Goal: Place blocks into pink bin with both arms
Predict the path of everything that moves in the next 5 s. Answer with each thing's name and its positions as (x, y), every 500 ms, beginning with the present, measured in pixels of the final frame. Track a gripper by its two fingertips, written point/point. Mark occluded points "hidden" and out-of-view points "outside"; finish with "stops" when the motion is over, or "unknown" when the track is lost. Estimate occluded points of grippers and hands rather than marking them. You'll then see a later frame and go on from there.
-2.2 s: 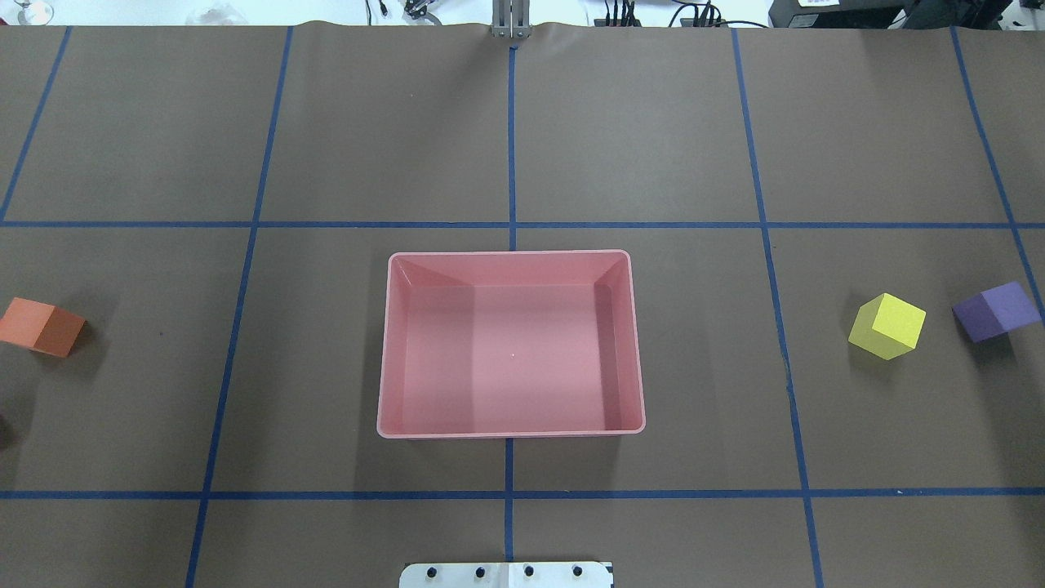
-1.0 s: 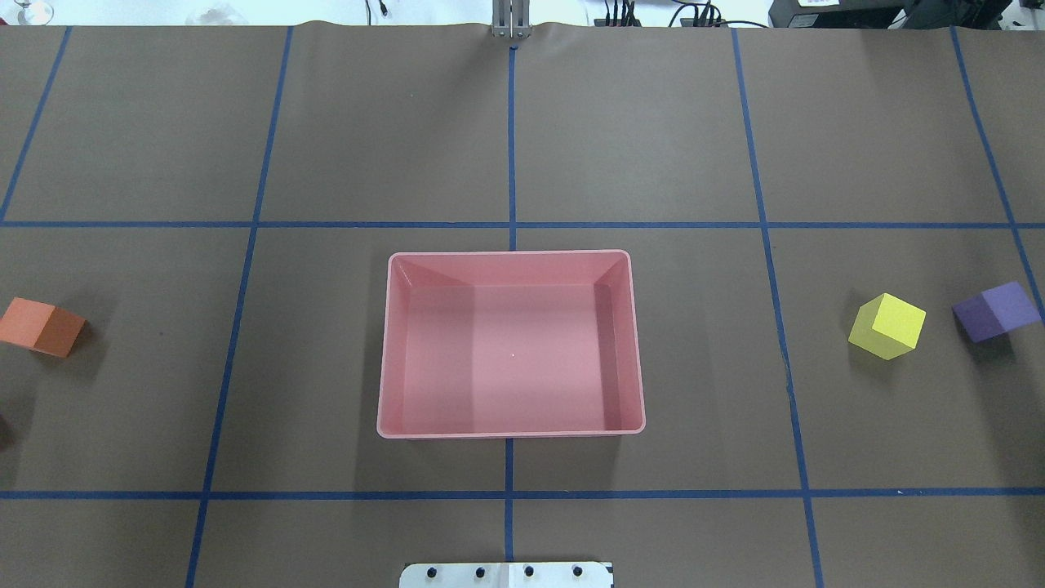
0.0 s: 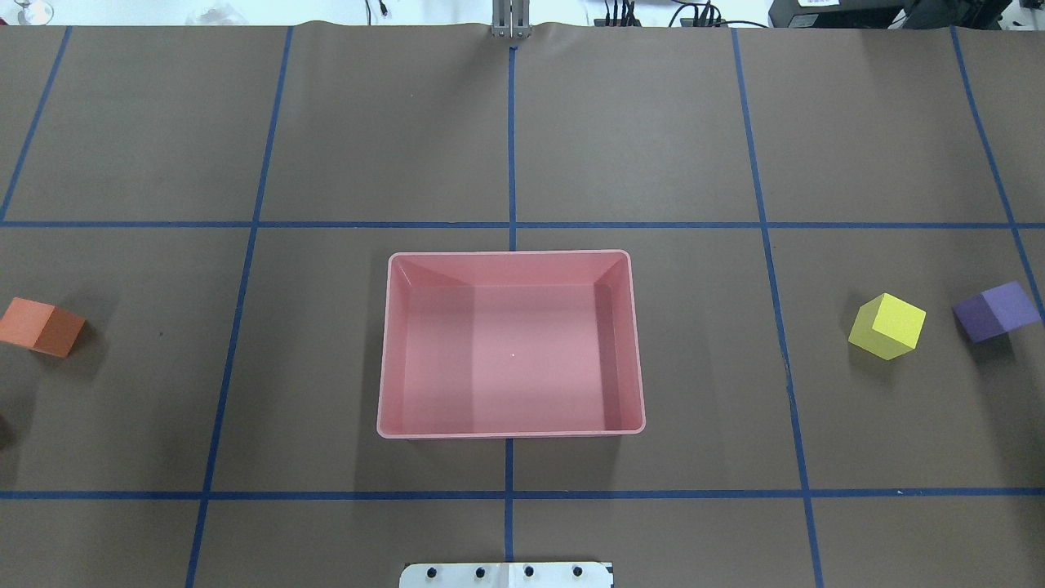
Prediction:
orange block: (41, 327) (41, 327) (41, 327) (41, 327) (41, 327) (48, 324) (75, 308) (159, 278) (332, 305) (480, 356) (552, 378)
robot's left gripper: outside outside outside/(36, 298) outside/(48, 319) (4, 321)/(56, 335) (23, 325)/(62, 338) (54, 310)/(88, 322) (127, 271)/(167, 279) (318, 296)/(363, 297) (448, 352)/(500, 351) (406, 321)/(482, 331)
robot's right gripper: outside outside outside outside outside outside outside outside outside (1038, 244)/outside (953, 258)/(1016, 265)

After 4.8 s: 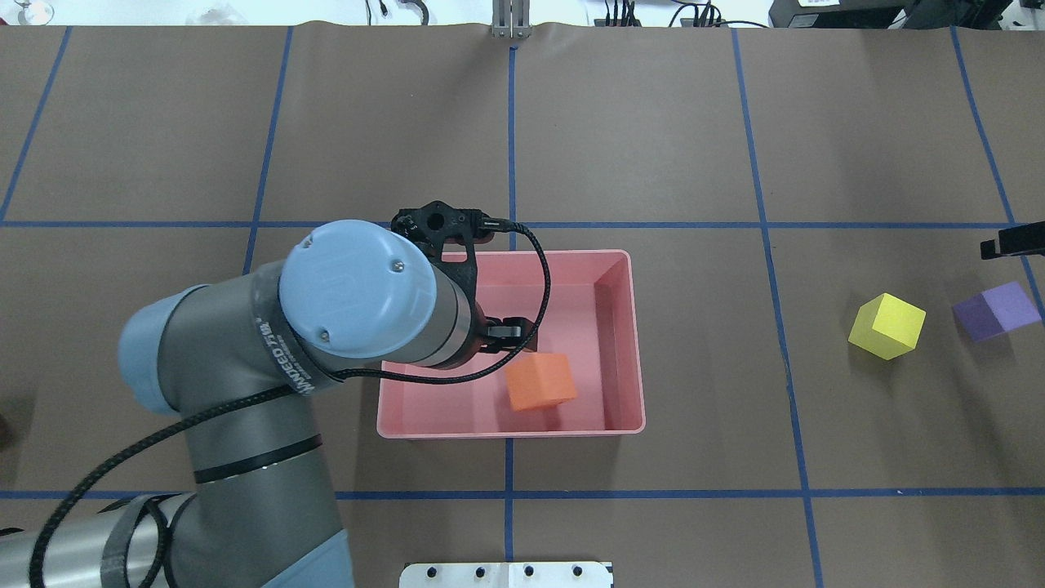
orange block: (539, 381) (572, 375) (575, 374) (575, 374) (575, 374) (575, 374) (575, 374) (575, 374) hidden hidden hidden
yellow block: (887, 325) (887, 325) (887, 325) (887, 325) (887, 326) (878, 324) (847, 310) (786, 274) (687, 278) (568, 314) (448, 349)
robot's left gripper: (438, 341)/(511, 344) (372, 302)/(447, 318) (368, 299)/(443, 315) (368, 299)/(443, 314) (367, 299)/(442, 315) (322, 260)/(394, 283) (165, 206)/(227, 241) outside/(35, 284) outside outside outside
robot's right gripper: (985, 252)/outside (895, 275)/(959, 290) (871, 294)/(933, 315) (868, 304)/(929, 327) (868, 313)/(930, 334) (863, 315)/(904, 328) (832, 308)/(873, 313) (765, 273)/(805, 270) (665, 235)/(709, 231) (536, 269)/(582, 264) (454, 303)/(528, 299)

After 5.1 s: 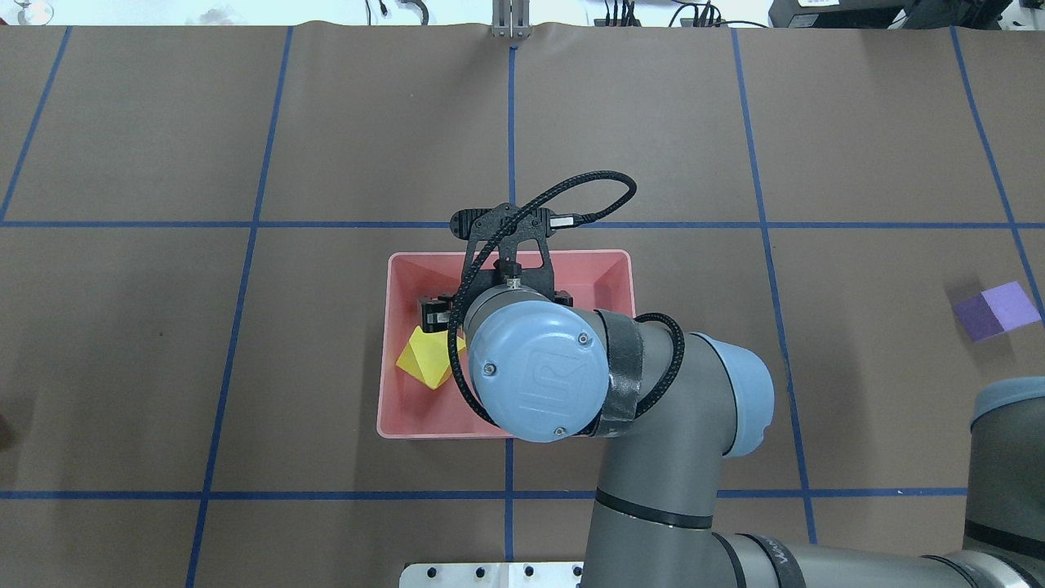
light pink block: hidden hidden hidden hidden hidden hidden (0, 423) (93, 370) (189, 316) (338, 281) (491, 320)
robot's left gripper: outside outside outside outside outside outside outside outside/(27, 429) (154, 333)/(197, 336) (331, 271)/(380, 271) (454, 297)/(527, 297)
robot's right gripper: (450, 303)/(526, 299) (480, 263)/(557, 257) (568, 224)/(643, 211) (635, 201)/(709, 182) (703, 188)/(775, 164) (756, 189)/(826, 161) (802, 193)/(871, 164) (922, 195)/(988, 161) (990, 220)/outside (1027, 270)/outside outside

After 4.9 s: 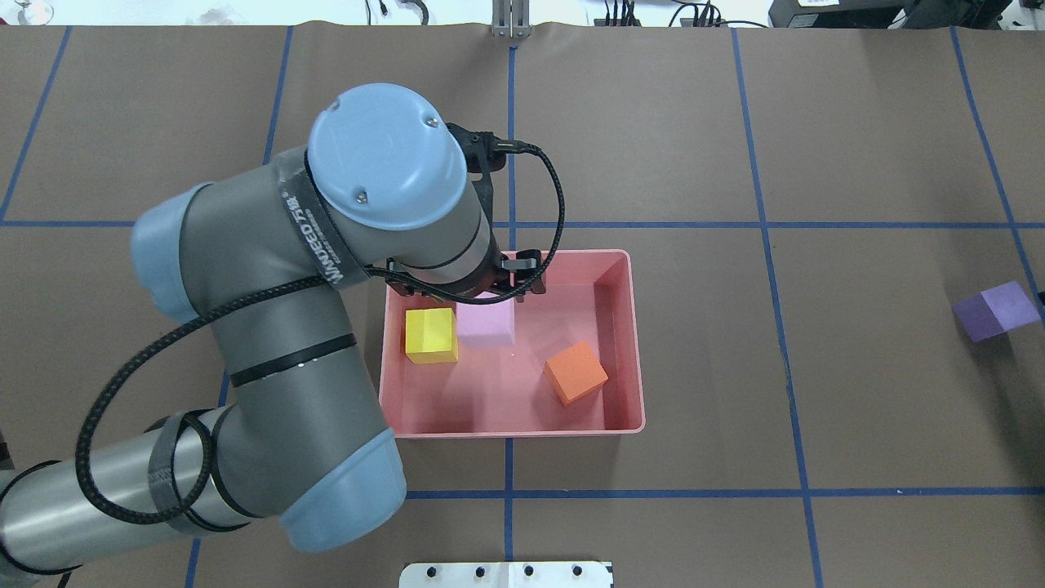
light pink block: (485, 319) (524, 326) (524, 323) (524, 323) (524, 323) (524, 323) (524, 323) (524, 323) (524, 323) (524, 323) hidden
purple block: (996, 310) (996, 310) (996, 310) (996, 310) (996, 310) (978, 296) (915, 247) (840, 205) (712, 195) (574, 248) hidden
robot's left gripper: (448, 295)/(515, 294) (465, 303)/(545, 303) (467, 309)/(546, 309) (466, 309)/(545, 310) (465, 310)/(543, 311) (434, 271)/(512, 280) (256, 192)/(327, 218) (42, 167)/(105, 202) outside outside outside
robot's right gripper: outside (1043, 306)/outside (1008, 314)/outside (991, 319)/(1041, 299) (980, 326)/(1028, 306) (966, 315)/(998, 301) (897, 262)/(928, 252) (829, 218)/(865, 214) (681, 204)/(724, 207) (547, 253)/(596, 260) (459, 336)/(508, 345)

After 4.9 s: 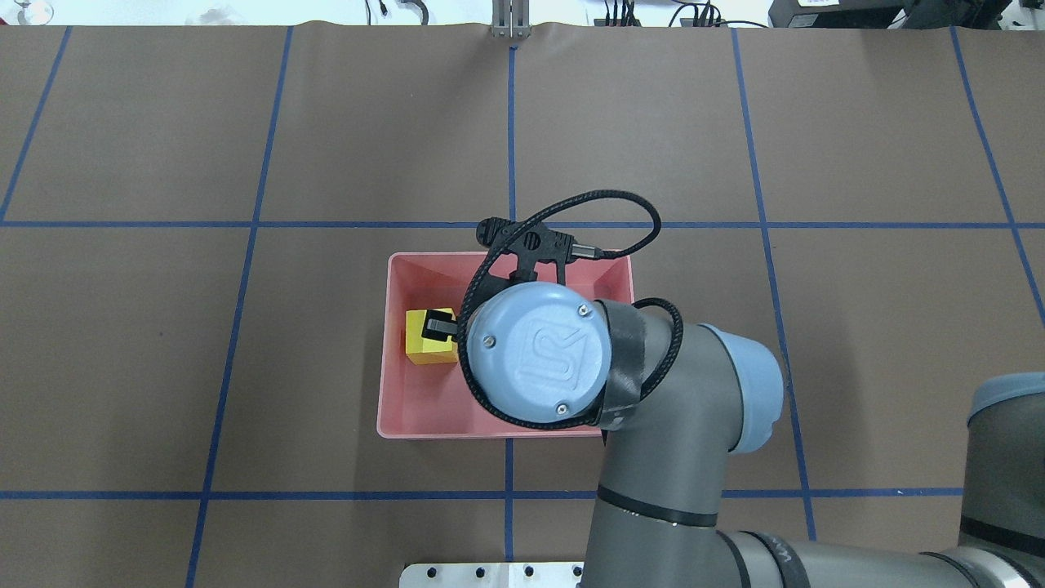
robot's right gripper: (464, 330)/(513, 340) (438, 340)/(512, 355) (497, 269)/(577, 278) (672, 164)/(749, 156) (887, 143)/(958, 121) outside outside outside outside stops

